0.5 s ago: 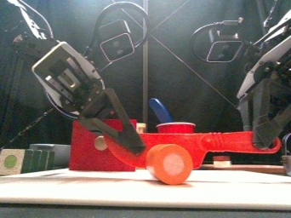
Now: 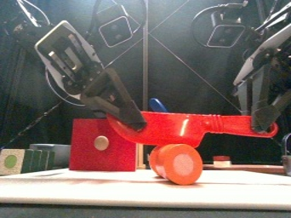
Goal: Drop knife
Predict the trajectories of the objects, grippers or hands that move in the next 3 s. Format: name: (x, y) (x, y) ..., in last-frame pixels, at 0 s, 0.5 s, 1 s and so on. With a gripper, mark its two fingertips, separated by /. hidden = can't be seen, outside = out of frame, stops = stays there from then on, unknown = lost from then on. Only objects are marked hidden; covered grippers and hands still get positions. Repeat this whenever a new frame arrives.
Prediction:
red plastic knife: (188, 127) (217, 99) (248, 82) (269, 126) (276, 148) (274, 154) (273, 157)
left gripper: (142, 128)/(138, 126) (170, 72)/(168, 83) (178, 39)/(176, 61) (163, 45)/(163, 65) (155, 48)/(156, 67) (150, 49)/(153, 67) (147, 49)/(151, 67)
right gripper: (258, 131)/(248, 126) (272, 83)/(262, 79) outside outside outside outside outside

